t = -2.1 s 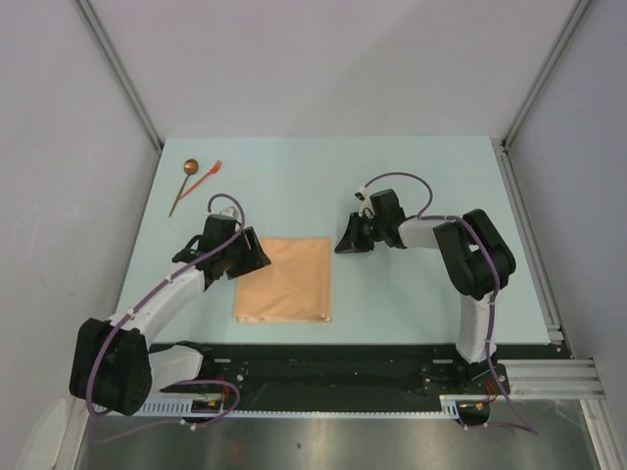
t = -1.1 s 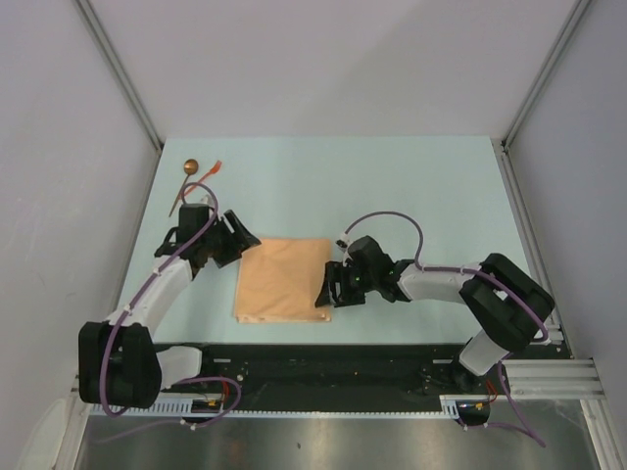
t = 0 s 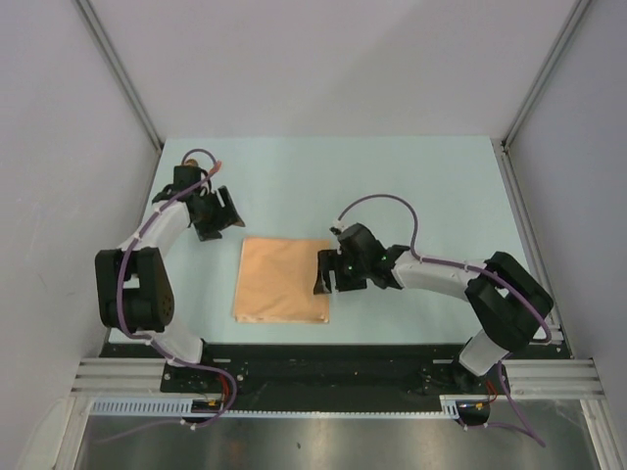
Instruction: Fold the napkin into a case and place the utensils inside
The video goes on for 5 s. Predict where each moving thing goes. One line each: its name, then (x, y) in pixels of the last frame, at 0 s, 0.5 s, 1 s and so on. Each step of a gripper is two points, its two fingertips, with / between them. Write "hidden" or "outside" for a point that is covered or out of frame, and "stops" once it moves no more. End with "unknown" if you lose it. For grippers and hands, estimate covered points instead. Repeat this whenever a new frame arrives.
robot's left gripper: (223, 235)/(243, 225) (215, 241)/(231, 228) (176, 238)/(192, 216) (140, 237)/(153, 208) (145, 238)/(160, 211) (197, 259)/(216, 241) (220, 274)/(242, 264) (227, 275)/(246, 271) (238, 276)/(251, 274) (245, 271)/(247, 271) (249, 275)/(249, 275)
robot's right gripper: (315, 292)/(337, 289) (261, 274)/(289, 268) (243, 266)/(271, 267) (238, 277)/(260, 276) (233, 282)/(254, 279) (270, 267)/(299, 260) (321, 239)/(349, 235) (323, 238)/(348, 234) (321, 239)/(345, 235) (313, 245)/(337, 240) (291, 267)/(304, 266)

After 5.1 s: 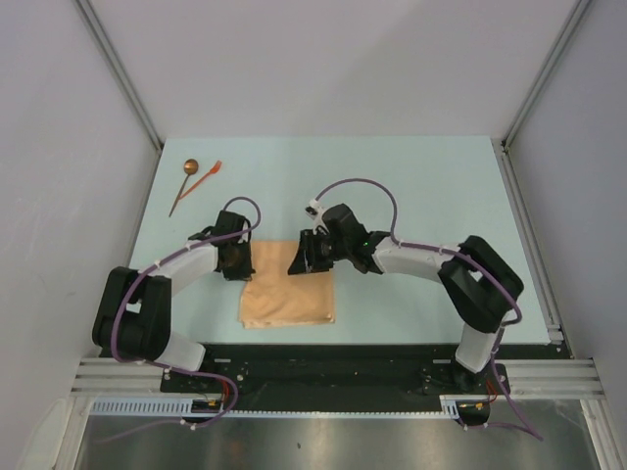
peach cloth napkin: (288, 283) (289, 284) (290, 284) (294, 285) (298, 286) (302, 286) (305, 286) (307, 285) stops
robot's left gripper: (250, 278)/(250, 278) (249, 280)/(249, 280) (255, 274)/(255, 274) (277, 274)/(277, 274) (280, 273)/(280, 273) (290, 273)/(290, 273) (296, 274)/(296, 274) (299, 277)/(299, 277) (301, 276)/(301, 276) (292, 276)/(306, 272) (288, 272)/(288, 272)
robot's right gripper: (289, 272)/(295, 272) (269, 280)/(269, 280) (268, 284)/(268, 284) (272, 285)/(272, 285) (282, 285)/(282, 285) (288, 285)/(288, 285) (303, 283)/(303, 283) (314, 273)/(314, 273) (297, 259)/(297, 259) stops

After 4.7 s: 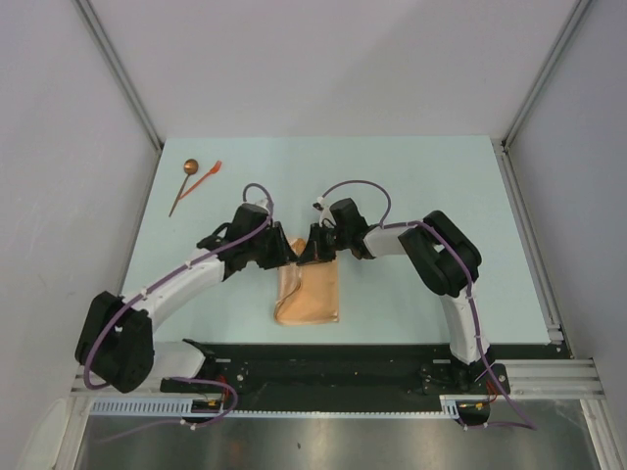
robot's left gripper: (291, 262)/(297, 260) (293, 282)/(293, 282) (293, 295)/(293, 295) (295, 305)/(295, 305) (295, 310)/(295, 310) (294, 314)/(294, 314) (285, 248)/(286, 248) (300, 247)/(300, 247) (304, 243)/(304, 243) (295, 229)/(300, 227) (287, 296)/(287, 296)
robot's right gripper: (298, 263)/(298, 263) (299, 263)/(299, 263) (293, 262)/(294, 262) (301, 279)/(301, 279) (305, 267)/(305, 267) (302, 253)/(302, 253) (304, 248)/(304, 248) (310, 266)/(313, 266) (296, 306)/(296, 306) (298, 307)/(299, 307) (288, 266)/(291, 266)

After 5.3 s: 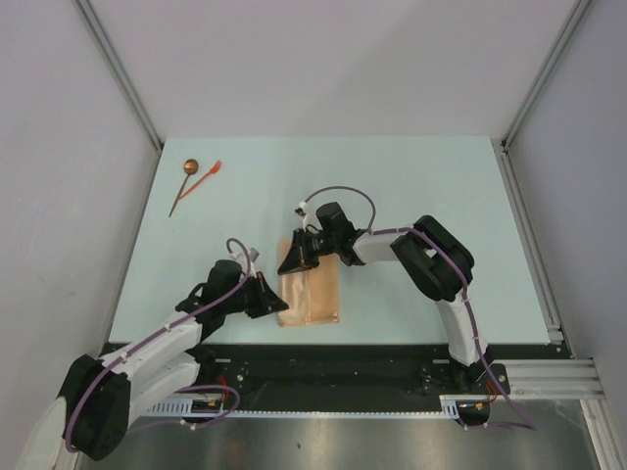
robot's left gripper: (287, 306)/(287, 306) (287, 319)/(287, 319) (290, 310)/(290, 310) (308, 278)/(331, 278) (328, 304)/(349, 312) (327, 312)/(342, 319) (330, 318)/(331, 318) (322, 312)/(322, 312) (321, 307)/(321, 307) (317, 306)/(317, 306) (316, 308)/(316, 308)
robot's right gripper: (278, 273)/(278, 273) (276, 281)/(276, 281) (278, 277)/(281, 277) (345, 241)/(368, 250) (390, 265)/(414, 280) (385, 268)/(409, 282) (370, 270)/(390, 283) (345, 269)/(362, 281) (320, 271)/(336, 281) (315, 272)/(329, 283) (317, 270)/(325, 276)

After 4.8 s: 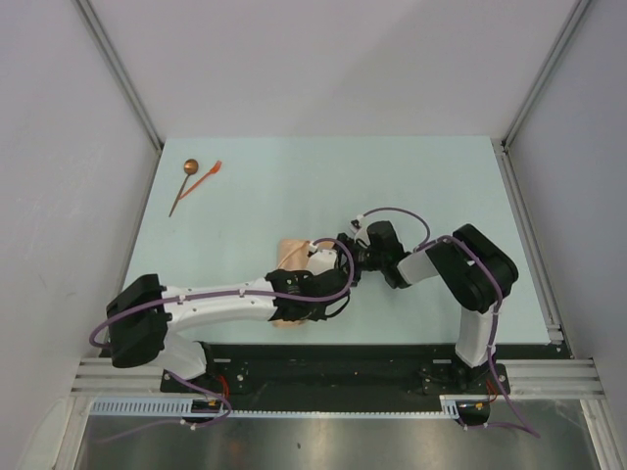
peach cloth napkin: (306, 282) (304, 282) (303, 283) (303, 283) (302, 281) (302, 280) (301, 279) (299, 280) (297, 280) stops
robot's left gripper: (316, 307)/(316, 307) (316, 310)/(316, 310) (306, 280)/(321, 281) (304, 257)/(304, 257) (308, 254)/(308, 254) (299, 249)/(300, 249) (274, 277)/(275, 277) (279, 276)/(279, 276) stops
robot's right gripper: (314, 271)/(325, 280) (321, 271)/(322, 271) (322, 272)/(322, 272) (321, 271)/(321, 271) (313, 267)/(313, 267) (312, 266)/(312, 266) (316, 261)/(316, 261) (308, 263)/(308, 263) (298, 268)/(298, 268) stops

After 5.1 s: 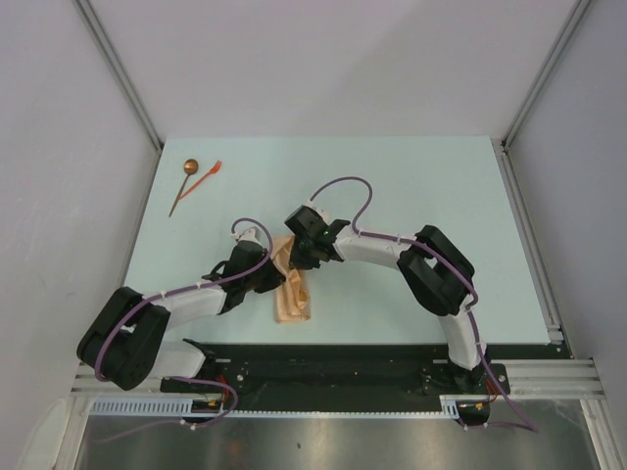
robot's left gripper: (284, 277)/(284, 277) (267, 278)/(288, 271) (268, 289)/(289, 284) (273, 290)/(279, 288) (274, 289)/(279, 288) (275, 293)/(279, 292) (266, 289)/(287, 283) (283, 275)/(294, 272) (275, 272)/(286, 268) (266, 241)/(281, 234) (267, 236)/(277, 231)
robot's right gripper: (292, 267)/(292, 267) (289, 267)/(289, 267) (284, 266)/(288, 267) (283, 259)/(306, 261) (299, 256)/(321, 258) (281, 247)/(292, 247) (272, 251)/(283, 252) (270, 243)/(279, 246) (274, 242)/(283, 244) (284, 236)/(291, 236) (282, 241)/(291, 240)

